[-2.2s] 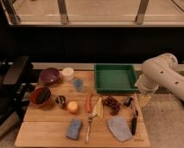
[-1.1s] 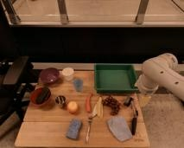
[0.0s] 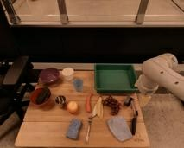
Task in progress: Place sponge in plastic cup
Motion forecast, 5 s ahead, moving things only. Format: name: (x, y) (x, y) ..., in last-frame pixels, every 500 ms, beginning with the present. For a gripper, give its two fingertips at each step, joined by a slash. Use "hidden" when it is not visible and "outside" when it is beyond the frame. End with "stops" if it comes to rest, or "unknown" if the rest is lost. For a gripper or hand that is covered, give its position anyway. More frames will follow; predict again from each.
robot's right gripper: (142, 106)/(137, 87) (141, 110)/(132, 90) (129, 116)/(118, 97) (122, 120)/(111, 101) (121, 121)/(110, 102) (110, 127)/(100, 108) (100, 132)/(92, 112) (94, 133)/(86, 114) (91, 134)/(83, 115) (84, 135)/(75, 116) (82, 132)/(74, 114)

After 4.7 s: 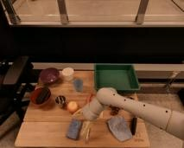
blue sponge: (74, 129) (74, 129) (74, 129) (74, 131) (74, 130) (74, 122) (75, 113) (77, 106) (86, 101) (97, 97) (98, 88)
robot's right gripper: (82, 134)/(74, 116) (82, 132)/(75, 114) (83, 133)/(76, 115) (81, 130)/(77, 121) (80, 125)/(79, 124) (80, 117)/(80, 116) (81, 101)/(81, 99) (82, 100)/(82, 99) (97, 96)/(96, 95) (104, 93)/(104, 92) (106, 85)/(105, 84)

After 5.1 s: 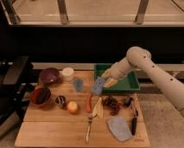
blue sponge: (98, 86) (90, 77) (90, 77) (89, 76) (82, 75) (78, 73) (78, 74) (79, 75) stops
robot's right gripper: (105, 82)/(105, 81) (96, 72)/(96, 71) (96, 73)/(96, 71) (95, 72)/(95, 71) (88, 70)/(88, 68) (85, 68)/(84, 67) (84, 69)/(84, 68) (85, 70)/(84, 69) stops

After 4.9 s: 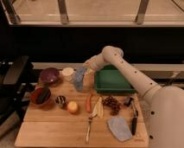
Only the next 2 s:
blue sponge: (79, 75) (78, 77) (78, 78) (77, 80) (77, 81)
robot's right gripper: (86, 70)/(85, 69) (84, 73)/(84, 72) (83, 78)/(82, 75) (84, 85)/(83, 72) (85, 84)/(84, 69)

